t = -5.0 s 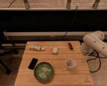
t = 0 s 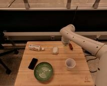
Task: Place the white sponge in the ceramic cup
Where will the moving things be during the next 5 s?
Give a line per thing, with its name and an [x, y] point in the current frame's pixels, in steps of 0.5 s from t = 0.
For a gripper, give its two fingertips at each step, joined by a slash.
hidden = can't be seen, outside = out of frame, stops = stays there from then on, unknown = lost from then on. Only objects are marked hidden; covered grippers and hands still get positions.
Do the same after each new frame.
robot gripper: [65, 52]/[66, 51] [64, 52]/[65, 51] [62, 52]/[64, 51] [61, 52]/[63, 51] [60, 52]/[62, 51] [59, 51]/[61, 51] [58, 51]/[60, 51] [57, 51]/[59, 51] [55, 51]/[58, 51] [54, 51]/[57, 52] [53, 51]/[56, 52]

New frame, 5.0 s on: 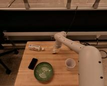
white sponge: [55, 51] [56, 51] [58, 52] [59, 52] [60, 53] [62, 53] [63, 54] [65, 54] [66, 55] [68, 56] [69, 56]
robot gripper: [53, 51]/[56, 52] [55, 51]/[58, 52] [56, 52]/[59, 53] [58, 52]/[60, 54] [59, 52]/[62, 54] [61, 53]/[63, 55] [62, 53]/[64, 55] [64, 54]/[66, 56] [65, 54]/[67, 57] [67, 54]/[68, 57] [68, 55]/[70, 58]

